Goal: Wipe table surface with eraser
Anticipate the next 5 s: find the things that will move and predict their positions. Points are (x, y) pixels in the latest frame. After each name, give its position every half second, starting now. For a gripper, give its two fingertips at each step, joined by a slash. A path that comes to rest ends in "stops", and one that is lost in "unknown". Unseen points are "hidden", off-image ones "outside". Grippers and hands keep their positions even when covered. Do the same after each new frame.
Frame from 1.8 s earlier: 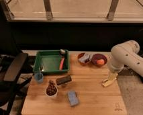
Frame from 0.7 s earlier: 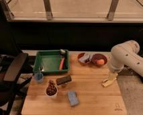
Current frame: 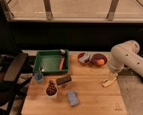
black rectangular eraser: (64, 80) (64, 80) (64, 80) (64, 80) (64, 80) (64, 80) (64, 80) (64, 80) (65, 80) (70, 79) (80, 78)
robot's right gripper: (110, 80)/(106, 67) (110, 80)/(106, 67) (106, 80)/(101, 67) (90, 80)/(83, 68) (87, 81)/(79, 68) (83, 80)/(76, 69) (71, 80)/(64, 70) (70, 82)/(63, 72) (70, 81)/(67, 76) (74, 77)/(74, 77) (86, 76)/(86, 75)

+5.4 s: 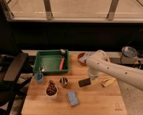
black rectangular eraser: (86, 82) (87, 85) (87, 85) (82, 85) (76, 85) (83, 87) (89, 86) (87, 82) (78, 83) (77, 91) (80, 87)
blue sponge: (73, 98) (73, 98) (73, 98) (73, 98) (73, 98) (74, 101) (74, 102) (74, 102) (74, 102) (75, 104) (75, 105)
robot's right gripper: (91, 81)/(90, 80) (92, 84)/(91, 83) (92, 83)/(91, 83) (89, 82)/(88, 81) (80, 83)/(80, 82) (84, 88)/(83, 87) (95, 85)/(94, 85) (92, 80)/(92, 79) (81, 81)/(80, 80) (81, 89)/(81, 89) (92, 90)/(91, 89)

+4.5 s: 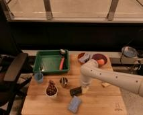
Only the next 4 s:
black rectangular eraser: (77, 91) (80, 87) (82, 84) (78, 85) (79, 88) (80, 87) (77, 84) (76, 86) (81, 89)
robot's right gripper: (81, 89)/(81, 89) (92, 90)/(91, 89) (90, 83)/(90, 82) (81, 82)/(80, 81) (81, 88)/(81, 87) (89, 85)/(89, 84) (84, 81)/(84, 80) (77, 84)/(77, 84) (84, 89)/(84, 88)

